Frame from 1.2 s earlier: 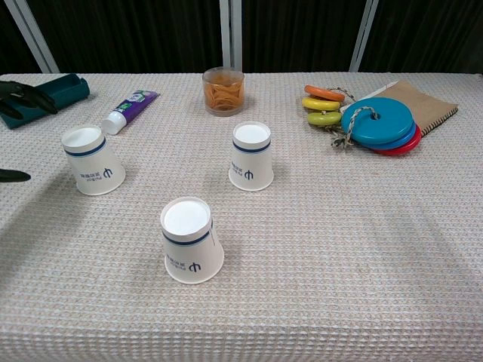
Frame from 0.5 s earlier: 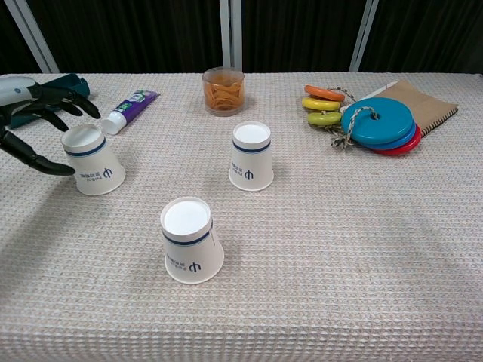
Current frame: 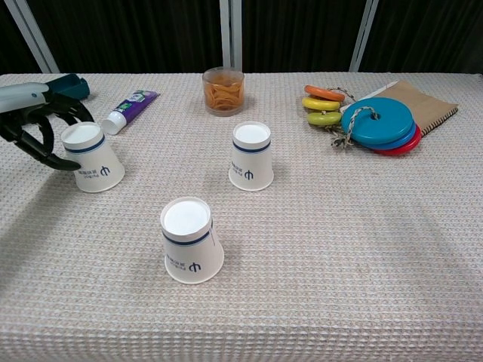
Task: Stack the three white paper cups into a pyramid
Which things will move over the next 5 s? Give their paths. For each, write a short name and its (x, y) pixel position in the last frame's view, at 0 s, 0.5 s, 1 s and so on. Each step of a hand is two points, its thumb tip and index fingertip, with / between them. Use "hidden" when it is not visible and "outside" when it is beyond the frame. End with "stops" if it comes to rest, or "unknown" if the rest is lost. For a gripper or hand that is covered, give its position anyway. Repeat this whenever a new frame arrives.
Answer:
white paper cup with blue stripe: (92, 158) (128, 141) (194, 148) (204, 154) (205, 156) (205, 157) (205, 157) (205, 157) hidden (205, 157) (205, 158)
white paper cup with blue stripe: (192, 241) (192, 241) (192, 241) (192, 241) (192, 241) (192, 241) (192, 241) (192, 241) (211, 159) (238, 84) (234, 102)
left robot hand: (79, 167)/(93, 124) (119, 149)/(127, 107) (186, 156)/(195, 114) (197, 163)/(207, 121) (187, 162)/(202, 117) (117, 146)/(138, 96) (22, 125)/(36, 69) (10, 102)/(0, 49) outside (8, 121)/(0, 64) (8, 125)/(0, 67)
right robot hand: outside outside outside outside outside (422, 199)/(384, 118) (291, 243)/(210, 164) (203, 252)/(133, 209) (220, 163)/(180, 135) (242, 82)/(209, 59) (234, 98)/(206, 79)

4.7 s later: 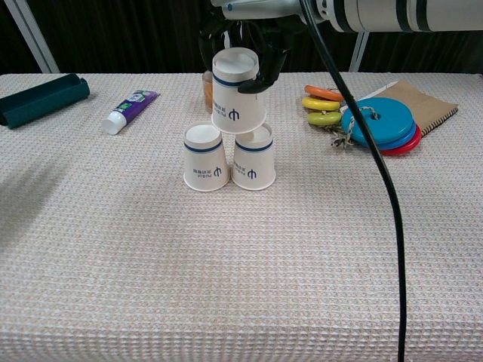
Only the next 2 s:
white paper cup with blue stripe: (238, 91) (231, 109) (229, 107) stops
right robot hand: (239, 90)/(208, 68) (230, 104)/(205, 86) (229, 103)/(204, 84) (234, 105)/(185, 59) (310, 68)/(288, 20)

